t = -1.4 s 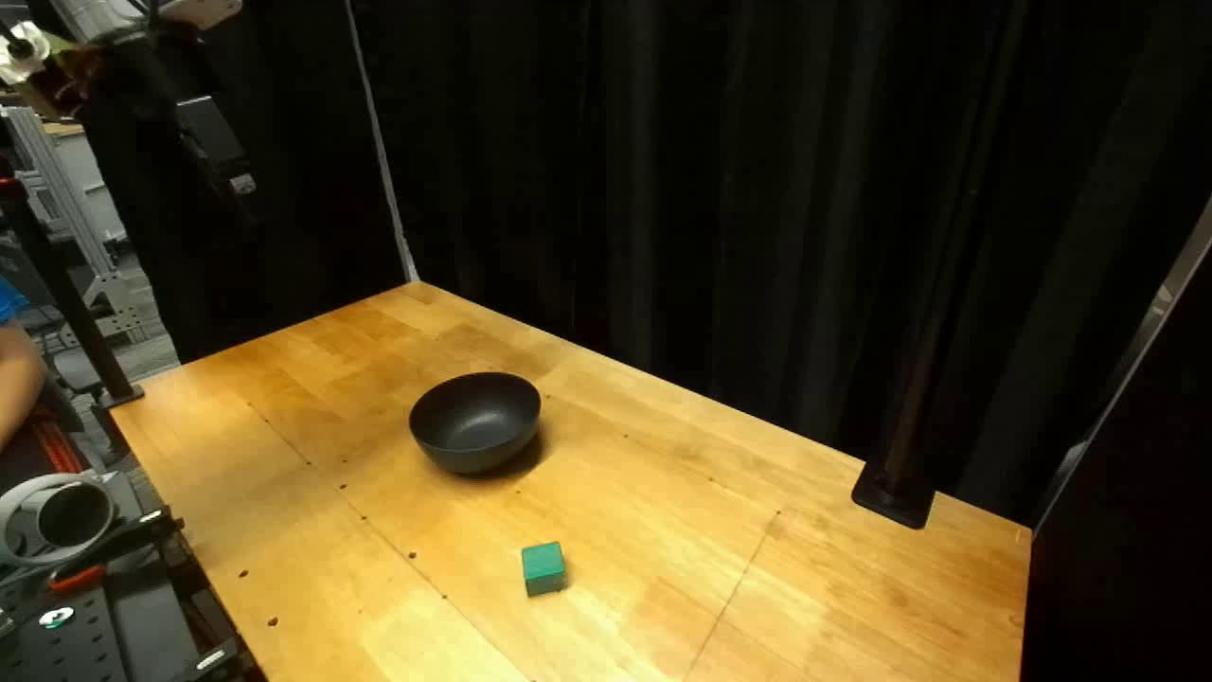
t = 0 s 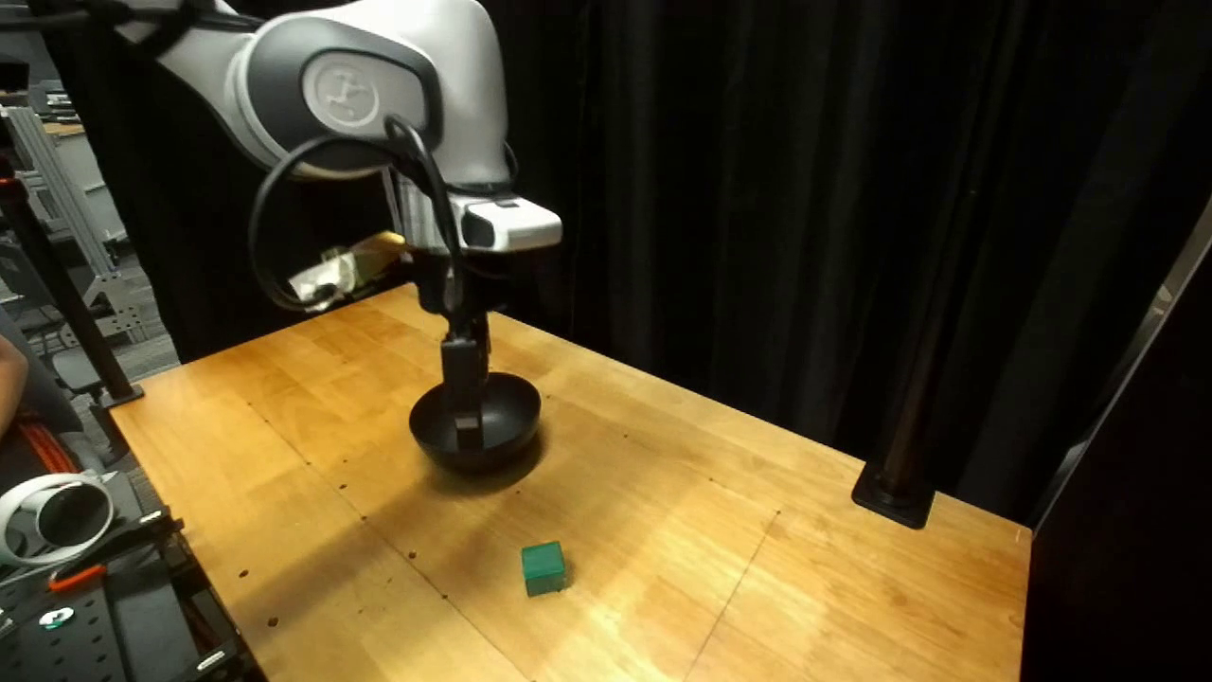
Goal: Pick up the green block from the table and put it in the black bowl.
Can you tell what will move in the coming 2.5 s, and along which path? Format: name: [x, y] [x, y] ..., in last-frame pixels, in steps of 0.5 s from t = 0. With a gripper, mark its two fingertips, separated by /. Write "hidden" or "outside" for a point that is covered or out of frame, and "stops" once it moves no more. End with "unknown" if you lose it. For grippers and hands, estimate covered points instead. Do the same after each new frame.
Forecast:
green block: [543, 568] [543, 568] [543, 568] [522, 534] [487, 477] [452, 421]
gripper: [475, 452]/[480, 409] [517, 546]/[525, 493] [536, 595]/[546, 536] [539, 588]/[545, 556] [541, 499]/[549, 473] [445, 363]/[456, 339]

